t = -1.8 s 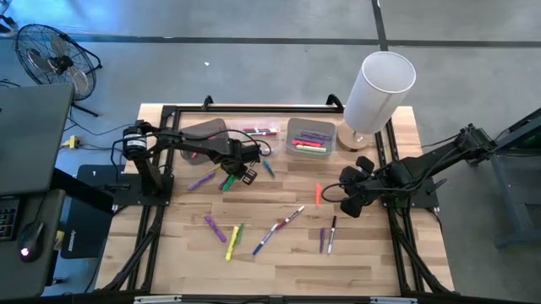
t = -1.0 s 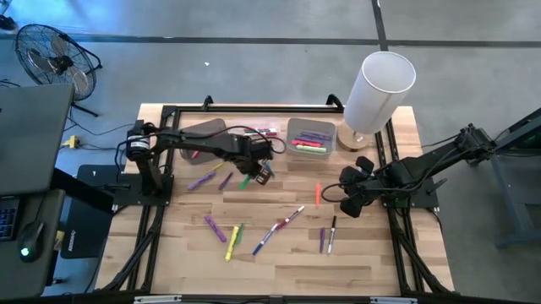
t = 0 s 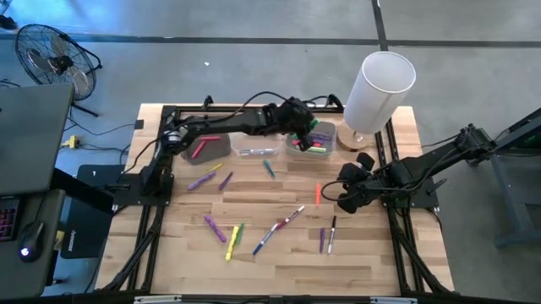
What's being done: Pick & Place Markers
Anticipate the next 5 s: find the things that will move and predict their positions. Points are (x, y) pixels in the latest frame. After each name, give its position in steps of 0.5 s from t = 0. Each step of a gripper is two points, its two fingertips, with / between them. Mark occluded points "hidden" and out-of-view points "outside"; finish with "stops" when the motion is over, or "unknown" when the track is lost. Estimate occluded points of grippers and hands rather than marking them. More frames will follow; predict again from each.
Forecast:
bright green marker: (305, 133) (310, 141) (311, 147) stops
orange marker: (318, 195) (318, 195) (318, 195) hidden hidden hidden hidden (286, 163) (283, 169) (281, 171) hidden
robot's left gripper: (311, 123)/(313, 126) (308, 124)/(311, 132) (297, 158)/(297, 159) (267, 185)/(267, 185) (235, 194)/(235, 194) (233, 199)/(233, 199) (235, 198)/(235, 199) (259, 177)/(260, 186) (281, 162)/(284, 173) (291, 163)/(293, 171) (291, 165)/(292, 167)
robot's right gripper: (337, 180)/(337, 180) (337, 181)/(337, 181) (331, 176)/(331, 176) (321, 182)/(321, 182) (320, 194)/(320, 194) (316, 198)/(322, 196) (319, 196)/(320, 195) (291, 170)/(291, 169) (282, 174)/(282, 172) stops

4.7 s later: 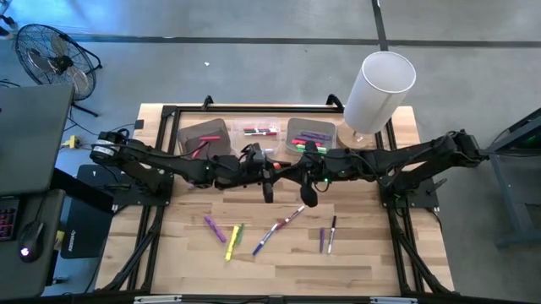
orange marker: (281, 171) hidden hidden hidden hidden hidden hidden hidden (211, 154) (211, 154) hidden
black and white marker: (332, 235) (332, 235) (332, 235) (332, 235) (332, 235) (332, 235) (332, 235) (332, 235) (332, 235) (331, 235) (320, 228)
robot's left gripper: (291, 165)/(292, 168) (291, 165)/(292, 167) (287, 162)/(287, 164) (223, 138)/(224, 139) (204, 137)/(205, 139) (204, 135)/(207, 139) (214, 147)/(214, 148) (225, 175)/(225, 175) (230, 196)/(230, 196) (229, 198)/(229, 198) (227, 188)/(227, 188)
robot's right gripper: (281, 175)/(281, 173) (281, 174)/(281, 172) (281, 175)/(282, 166) (281, 168)/(284, 160) (283, 161)/(288, 155) (295, 173)/(298, 171) (313, 195)/(313, 195) (332, 218)/(332, 218) (331, 230)/(334, 229) (328, 234)/(335, 234) (328, 228)/(329, 228)

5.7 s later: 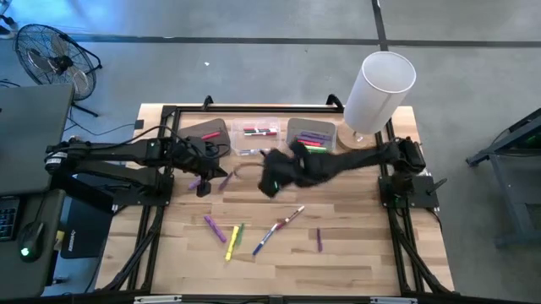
black and white marker: (271, 182) hidden hidden hidden (262, 137) stops
robot's left gripper: (227, 175)/(227, 175) (218, 166)/(218, 166) (216, 159)/(216, 159) (215, 164)/(216, 166) (220, 166)/(223, 172) (224, 172)/(227, 177) (225, 178)/(230, 182) (228, 183)/(230, 184) (240, 176)/(241, 177) (224, 147)/(224, 149) (204, 139)/(206, 142)
robot's right gripper: (273, 160)/(273, 159) (256, 126)/(256, 125) (257, 137)/(258, 133) (259, 141)/(261, 138) (280, 172)/(280, 172) (311, 182)/(311, 182) (321, 184)/(321, 184) stops

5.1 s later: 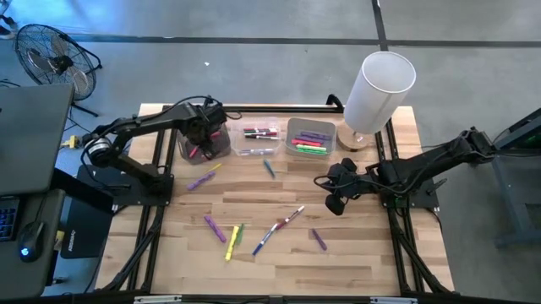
dark red and white marker: (290, 218) (290, 218) (290, 218) (290, 218) (290, 218) hidden hidden (287, 167) (273, 150) hidden hidden
robot's left gripper: (201, 142)/(205, 145) (211, 144)/(215, 148) (238, 176)/(238, 177) (229, 203)/(229, 203) (225, 207)/(225, 207) (223, 208)/(223, 208) (226, 212)/(226, 212) (229, 212)/(229, 212) (239, 199)/(239, 199) (238, 196)/(238, 196) (236, 201)/(236, 201)
robot's right gripper: (321, 187)/(321, 187) (321, 186)/(321, 186) (319, 186)/(319, 186) (313, 187)/(313, 187) (290, 209)/(290, 208) (289, 223)/(287, 219) (295, 221)/(294, 220) (300, 191)/(300, 190) (286, 140)/(287, 139) (257, 141)/(256, 140) (257, 143)/(256, 137)

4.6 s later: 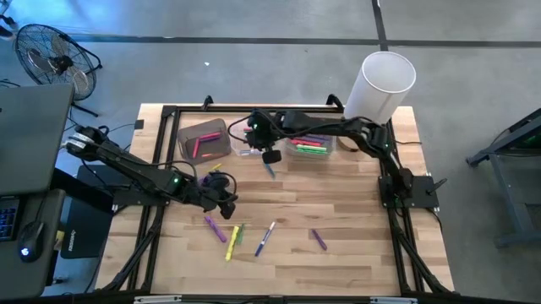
robot's left gripper: (238, 198)/(238, 198) (237, 202)/(237, 202) (235, 198)/(238, 203) (241, 198)/(245, 203) (248, 223)/(254, 226) (241, 236)/(247, 239) (239, 236)/(245, 239) (239, 235)/(245, 238) (241, 234)/(247, 236) (245, 236)/(249, 237) (258, 213)/(259, 214)
robot's right gripper: (257, 142)/(256, 141) (259, 142)/(258, 135) (289, 150)/(290, 148) (313, 183)/(313, 183) (335, 197)/(335, 197) (337, 203)/(337, 203) (335, 205)/(335, 205) (335, 205)/(335, 205) (334, 204)/(334, 204) (334, 204)/(334, 204) (325, 212)/(325, 212)

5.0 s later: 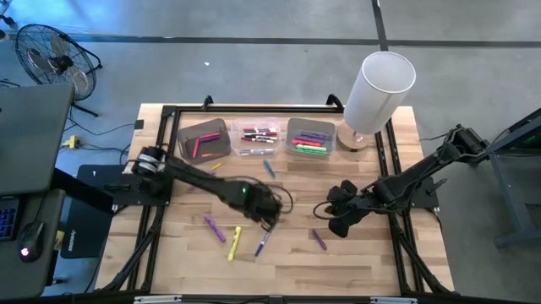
thick purple marker: (215, 229) (215, 229) (215, 229) (215, 229) (215, 229) (215, 229) (215, 229) hidden hidden (234, 216) (258, 178)
robot's left gripper: (258, 213)/(259, 214) (225, 157)/(226, 158) (201, 140)/(203, 143) (201, 138)/(204, 142) (214, 161)/(214, 161) (209, 200)/(209, 200) (207, 219)/(207, 219) (212, 221)/(211, 225) (214, 226)/(212, 231) (219, 219)/(219, 223) (255, 179)/(255, 183)
robot's right gripper: (325, 212)/(325, 212) (308, 184)/(308, 184) (307, 176)/(307, 176) (307, 174)/(307, 174) (306, 182)/(306, 182) (306, 189)/(306, 189) (306, 190)/(306, 190) (307, 192)/(307, 192) (308, 192)/(308, 192) (310, 199)/(310, 199) (320, 209)/(320, 209)

